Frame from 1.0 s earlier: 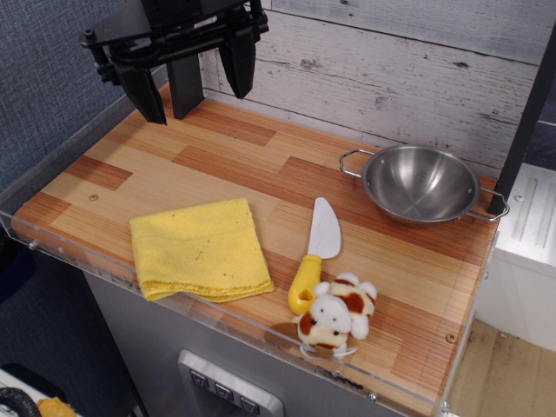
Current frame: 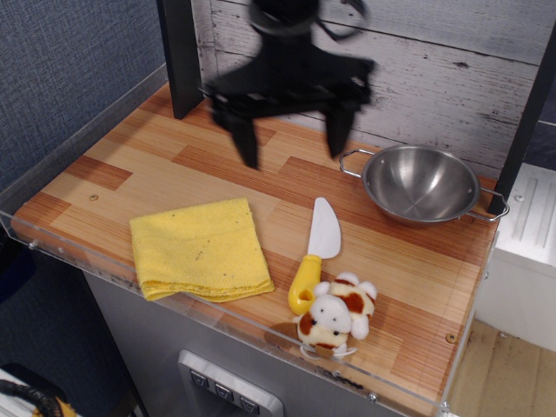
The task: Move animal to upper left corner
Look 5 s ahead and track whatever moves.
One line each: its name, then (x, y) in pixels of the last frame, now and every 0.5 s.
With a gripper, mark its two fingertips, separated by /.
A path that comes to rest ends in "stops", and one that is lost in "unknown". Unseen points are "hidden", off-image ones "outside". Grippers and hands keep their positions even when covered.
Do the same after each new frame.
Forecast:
white and brown plush cow: (336, 315) (336, 315) (336, 315) (336, 315) (337, 314) (339, 286) (333, 237) (280, 155) (231, 95) (202, 105) (182, 111)
black robot gripper: (255, 169)/(335, 157) (298, 256)/(378, 261) (302, 295)/(378, 308) (310, 297)/(376, 309) (328, 292)/(359, 300) (332, 263)/(355, 267) (328, 212)/(347, 214) (273, 132)/(290, 131) (222, 71)/(237, 70) (191, 89)/(206, 87) (174, 97)/(188, 95)

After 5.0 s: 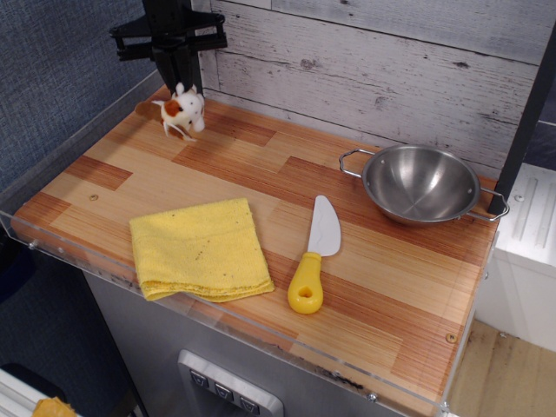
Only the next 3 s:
white and brown plush cow: (182, 111) (187, 131) (189, 141) (189, 142) (189, 142) (183, 144) (182, 144)
black robot gripper: (174, 97)/(188, 95) (177, 115)/(191, 113) (173, 124)/(189, 122) (170, 122)/(208, 118) (167, 121)/(227, 115) (168, 61)/(234, 50) outside

